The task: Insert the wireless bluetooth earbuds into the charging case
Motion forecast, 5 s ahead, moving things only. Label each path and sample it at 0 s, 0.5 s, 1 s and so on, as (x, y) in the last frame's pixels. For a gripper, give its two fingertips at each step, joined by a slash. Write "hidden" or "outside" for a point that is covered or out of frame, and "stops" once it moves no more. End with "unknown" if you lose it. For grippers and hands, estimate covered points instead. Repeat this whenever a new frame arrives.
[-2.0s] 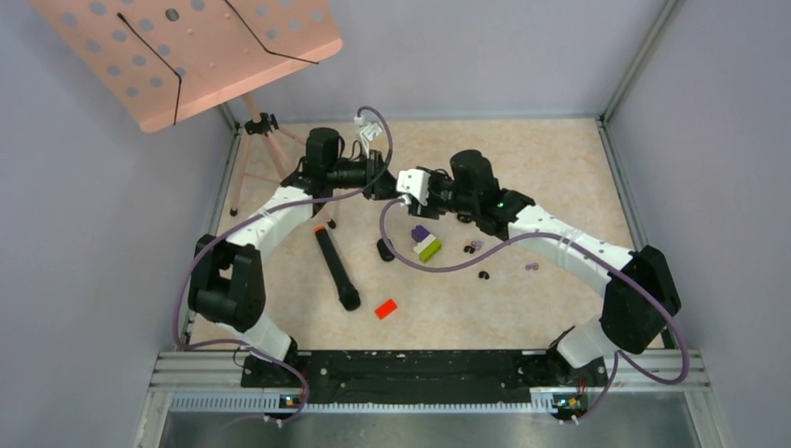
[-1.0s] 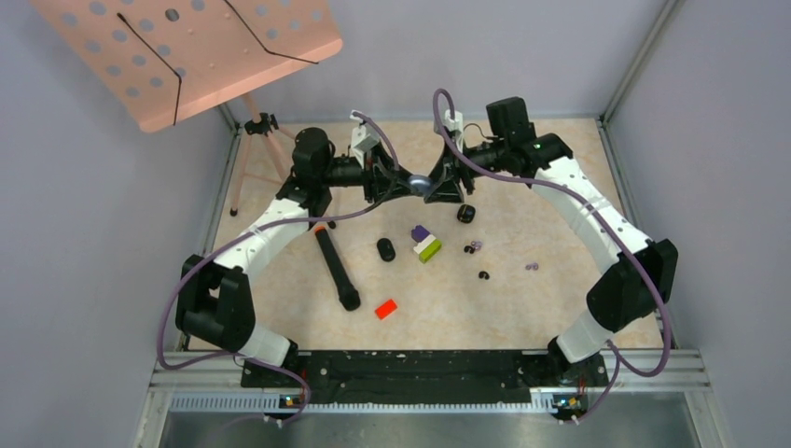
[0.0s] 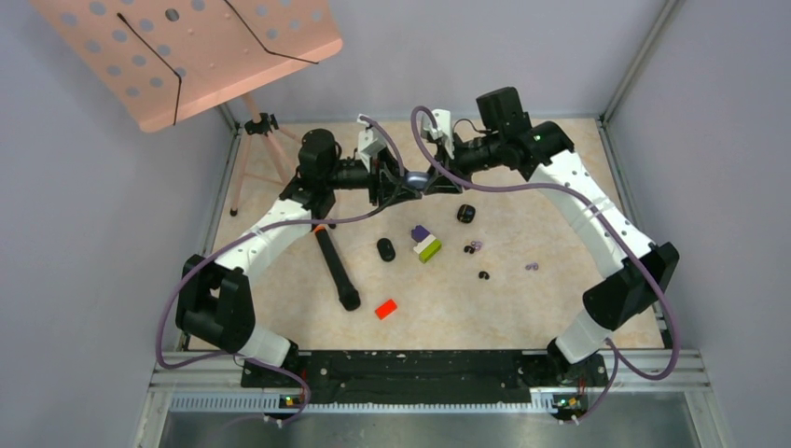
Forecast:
purple earbud: (531, 266) (531, 266) (531, 266) (531, 266) (531, 266) hidden (531, 266) (531, 266) (531, 266) (509, 239) (452, 189)
robot's left gripper: (421, 182)/(422, 194) (421, 185)/(422, 194) (421, 181)/(422, 191) (422, 183)/(423, 192) (417, 187)/(419, 195) (406, 189)/(409, 196) (405, 190)/(408, 196) (405, 190)/(408, 196) (405, 190)/(408, 196) (406, 191)/(408, 197) (417, 191)/(417, 198)
robot's right gripper: (424, 189)/(424, 180) (423, 190)/(424, 180) (421, 182)/(424, 170) (427, 160)/(429, 153) (494, 205)/(500, 196) (522, 270)/(523, 261) (529, 264)/(530, 253) (531, 265)/(531, 256) (530, 267)/(531, 262) (522, 231)/(522, 230) (450, 178)/(451, 177)

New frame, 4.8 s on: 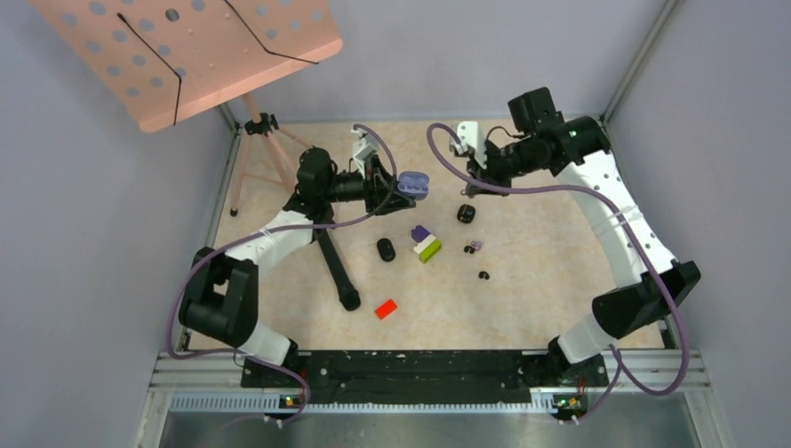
purple earbud charging case: (413, 184) (415, 181) (416, 182) (417, 182) (417, 184) (417, 186) (420, 183) (413, 177) (403, 178) (395, 185) (389, 186)
purple earbud: (466, 192) (424, 183) (422, 183) (421, 183) (420, 186) (421, 190) (422, 188) (417, 182) (408, 183) (400, 191) (393, 192)
robot's left gripper: (414, 195)/(415, 201) (418, 190)/(418, 198) (419, 190)/(419, 199) (419, 190)/(419, 198) (419, 191)/(419, 199) (419, 194)/(419, 202) (420, 191)/(420, 199) (415, 185)/(416, 192) (402, 186)/(405, 193) (395, 195)/(398, 202) (385, 195)/(390, 201)
robot's right gripper: (468, 191)/(468, 190) (426, 182)/(426, 180) (422, 179)/(423, 178) (425, 181)/(425, 180) (424, 185)/(424, 184) (423, 190)/(424, 189) (419, 183)/(420, 169) (461, 190)/(463, 183) (474, 235)/(479, 230) (487, 245)/(485, 233) (488, 244)/(482, 233)

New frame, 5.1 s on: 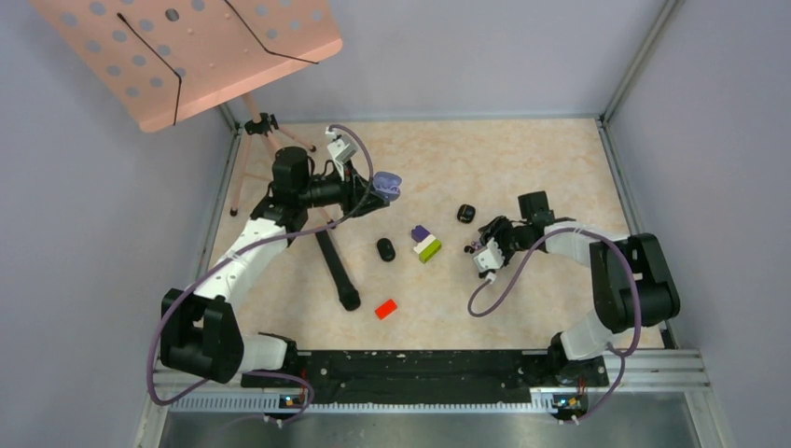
purple earbud: (476, 245) (476, 245) (476, 249) (476, 258) (475, 261) hidden hidden hidden (487, 249) hidden hidden
robot's right gripper: (486, 242)/(480, 231) (482, 242)/(477, 232) (479, 248)/(475, 240) (478, 259)/(477, 257) (481, 272)/(479, 270) (482, 268)/(475, 258) (472, 257)/(471, 254) (486, 251)/(486, 248) (482, 247)/(489, 239) (492, 255)/(492, 249) (495, 257)/(491, 250)

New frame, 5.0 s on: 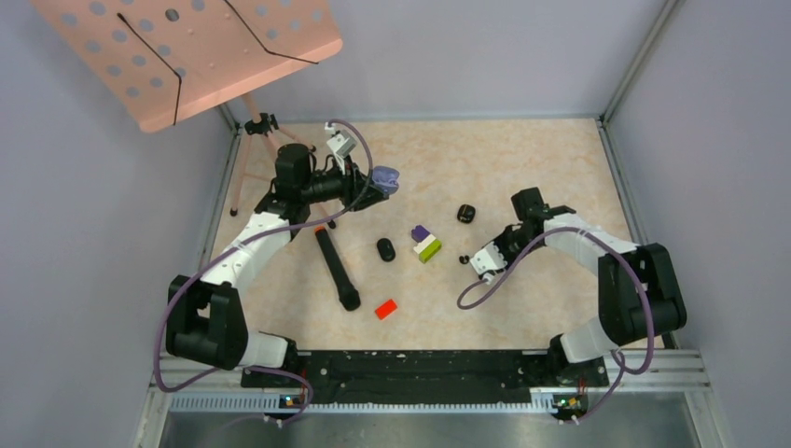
purple earbud charging case: (384, 179) (384, 179) (383, 178) (382, 177) (382, 177) (386, 180) (400, 197) (413, 207) (417, 206) stops
purple earbud: (389, 184) (389, 184) (388, 183) (387, 182) (387, 182) (390, 185) (403, 205) (415, 214) (419, 213) stops
purple earbud: hidden hidden hidden hidden (455, 245) (450, 228) (432, 195) (421, 205) (417, 203) stops
robot's left gripper: (383, 189)/(388, 194) (381, 188)/(386, 194) (381, 188)/(386, 193) (380, 187)/(385, 192) (380, 186)/(385, 191) (383, 189)/(387, 196) (396, 202)/(397, 212) (409, 210)/(408, 221) (415, 209)/(414, 219) stops
robot's right gripper: (495, 256)/(491, 250) (492, 253)/(487, 247) (487, 248)/(483, 243) (473, 256)/(470, 254) (459, 246)/(458, 245) (456, 229)/(455, 228) (433, 195)/(433, 195) (425, 205)/(425, 205) (422, 204)/(422, 204) stops

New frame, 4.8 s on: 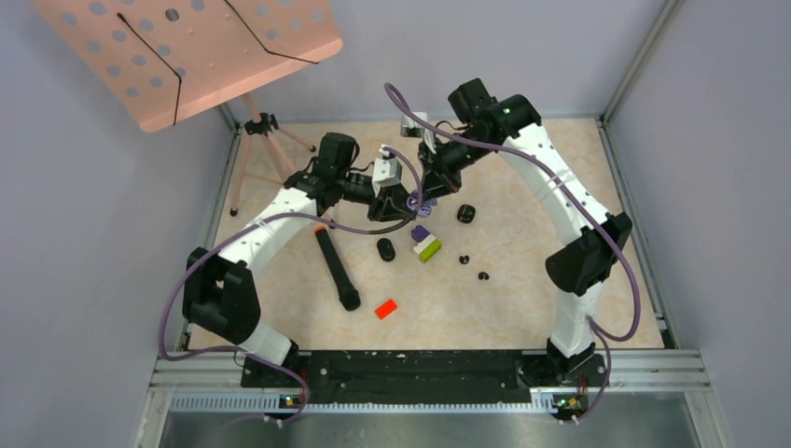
purple earbud charging case: (421, 203) (423, 199) (423, 197) (425, 188) (426, 193) (433, 201) (440, 199) (441, 204) (449, 216) (477, 231) (484, 240)
robot's left gripper: (417, 206)/(416, 217) (418, 203)/(418, 214) (418, 202)/(418, 212) (421, 195)/(421, 205) (422, 201)/(425, 207) (431, 206)/(432, 214) (436, 207)/(437, 214) (440, 206)/(443, 211) (430, 218)/(440, 221) (414, 202)/(437, 212) (372, 224)/(395, 245)
robot's right gripper: (418, 202)/(418, 201) (416, 201)/(416, 198) (433, 204)/(435, 176) (426, 220)/(427, 186) (470, 210)/(490, 176) (448, 226)/(457, 195) (436, 225)/(441, 192) (464, 223)/(482, 192) (472, 225)/(494, 200) (466, 228)/(484, 205) (417, 232)/(427, 208)

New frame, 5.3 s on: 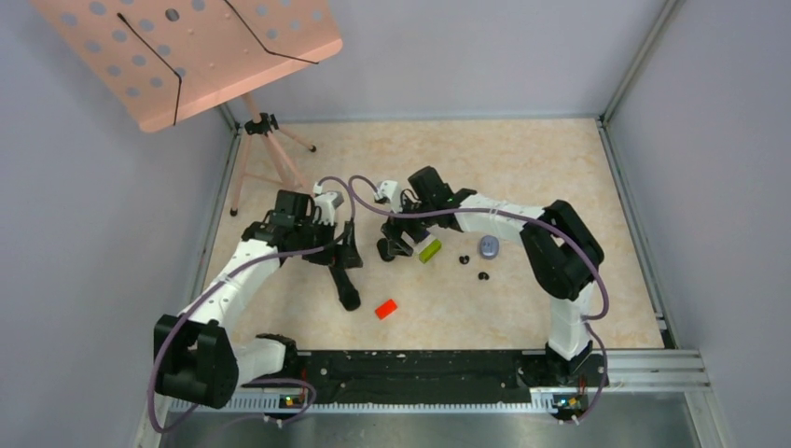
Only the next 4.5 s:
black oval charging case: (386, 249) (386, 249) (386, 249) (383, 250) (381, 250) (381, 251) (390, 233) (389, 210) (382, 197) (395, 199)
robot's left gripper: (334, 259)/(362, 264) (335, 258)/(360, 260) (311, 245)/(336, 240) (306, 245)/(329, 238) (306, 247)/(330, 239) (307, 246)/(330, 239) (326, 237)/(345, 233) (377, 194)/(390, 204) (393, 194)/(398, 198) (397, 198)/(399, 202)
robot's right gripper: (389, 251)/(399, 228) (378, 248)/(389, 223) (403, 239)/(400, 209) (392, 258)/(383, 229) (380, 259)/(371, 234) (386, 261)/(379, 246) (401, 246)/(398, 234) (400, 202)/(399, 186) (398, 199)/(398, 183) (412, 206)/(415, 175)

